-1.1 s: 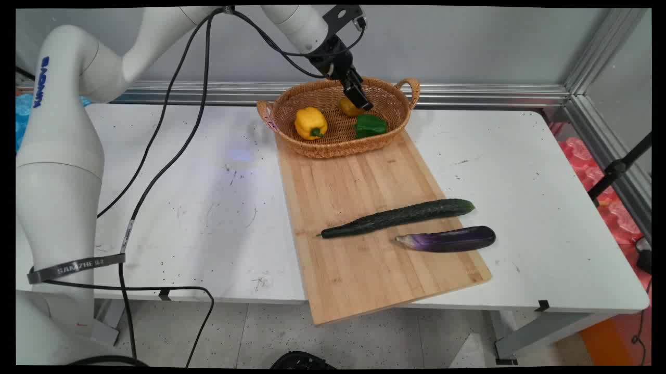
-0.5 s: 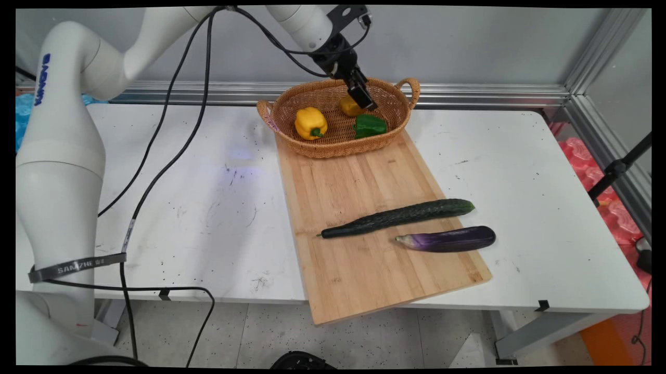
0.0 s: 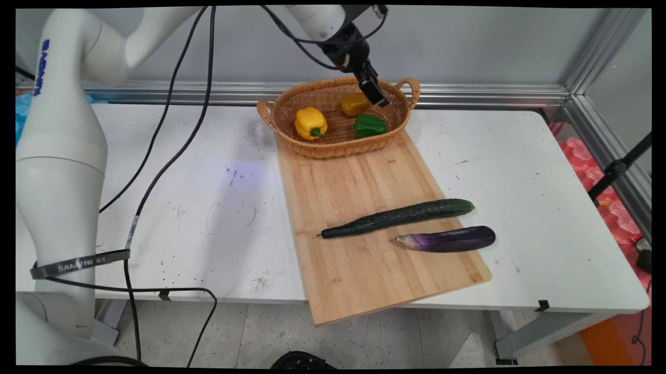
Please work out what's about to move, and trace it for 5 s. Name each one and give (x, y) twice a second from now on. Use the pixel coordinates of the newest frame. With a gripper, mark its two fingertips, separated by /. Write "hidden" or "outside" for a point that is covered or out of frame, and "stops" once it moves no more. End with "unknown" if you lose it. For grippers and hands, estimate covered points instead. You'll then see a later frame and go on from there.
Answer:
dark green cucumber: (400, 216) (400, 216) (400, 216) (400, 216) (400, 216) (400, 216) (400, 216) (400, 216) (403, 213) (413, 191) (413, 141)
black robot gripper: (384, 104)/(375, 90) (399, 121)/(387, 104) (394, 164)/(385, 143) (390, 192)/(380, 171) (387, 214)/(378, 191) (386, 225)/(378, 203) (387, 227)/(380, 207) (388, 228)/(382, 211) (387, 223)/(383, 210) (399, 200)/(395, 187) (399, 149)/(395, 137)

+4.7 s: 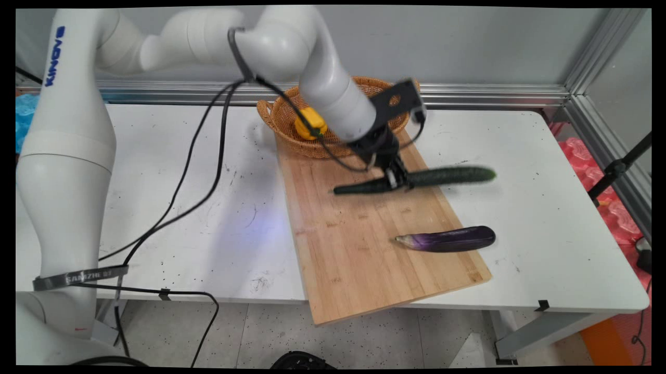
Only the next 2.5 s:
dark green cucumber: (417, 179) (410, 122) (396, 98) (383, 81) (379, 84) (377, 88)
black robot gripper: (403, 188)/(399, 176) (398, 130)/(394, 118) (384, 106)/(380, 95) (371, 91)/(367, 80) (368, 94)/(363, 83) (364, 97)/(360, 87)

